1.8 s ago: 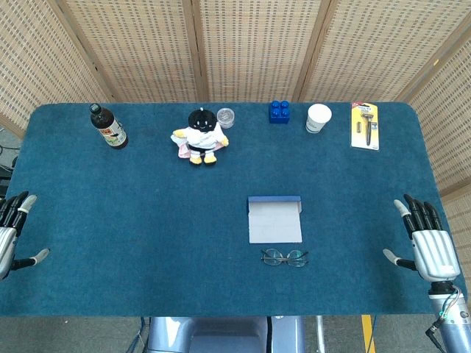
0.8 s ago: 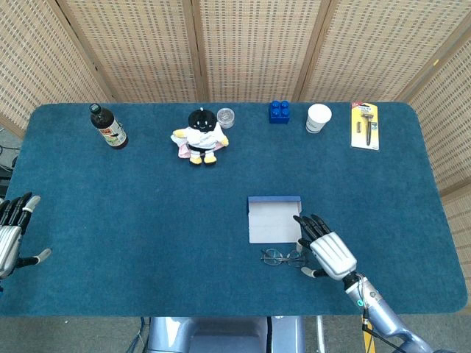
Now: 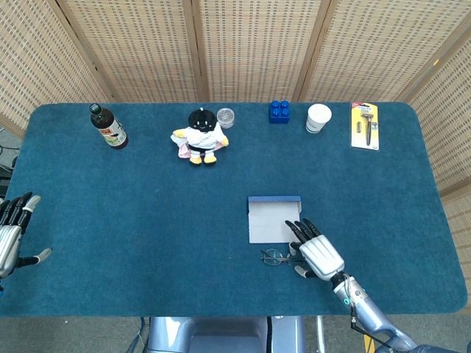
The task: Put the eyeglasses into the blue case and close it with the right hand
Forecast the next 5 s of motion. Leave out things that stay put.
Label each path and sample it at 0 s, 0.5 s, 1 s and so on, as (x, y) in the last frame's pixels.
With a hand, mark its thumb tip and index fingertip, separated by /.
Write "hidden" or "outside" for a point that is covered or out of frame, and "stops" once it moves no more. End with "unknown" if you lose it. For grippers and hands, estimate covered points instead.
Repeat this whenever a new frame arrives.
eyeglasses: (285, 257) (285, 257) (284, 255) (281, 240) (279, 227) (275, 217) (272, 210) stops
right robot hand: (295, 268)/(293, 254) (292, 263)/(291, 256) (290, 263)/(289, 256) (285, 250)/(284, 243) (287, 239)/(282, 229) (285, 230)/(278, 219) (284, 220)/(277, 210) (285, 220)/(277, 208) (286, 219)/(278, 203) (287, 218)/(272, 184) (283, 234)/(265, 196)

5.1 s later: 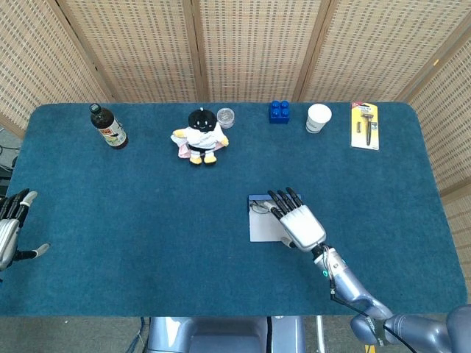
eyeglasses: (272, 209) (272, 209) (272, 209) (272, 208) (271, 203) (271, 199) (271, 202) (276, 208) (284, 223) stops
blue glasses case: (275, 218) (275, 218) (275, 218) (275, 218) (274, 210) (274, 204) (274, 204) (278, 208) (286, 222) stops
right robot hand: (282, 239)/(264, 203) (279, 243)/(267, 219) (278, 244)/(267, 223) (277, 243)/(266, 224) (275, 233)/(266, 216) (273, 224)/(266, 208) (275, 221)/(268, 206) (281, 223)/(276, 210) (293, 234)/(288, 224) stops

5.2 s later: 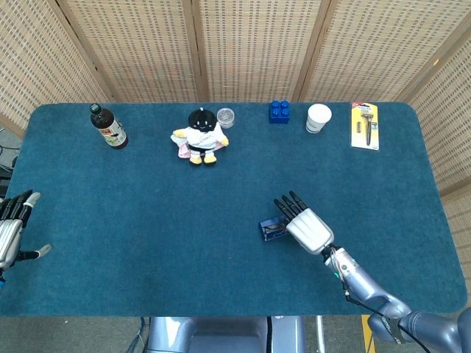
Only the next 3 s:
right robot hand: (290, 232)/(285, 222) (288, 229)/(280, 215) (287, 228)/(273, 206) (288, 234)/(266, 202) (289, 244)/(263, 209) (288, 238)/(269, 211) (288, 237)/(273, 212)

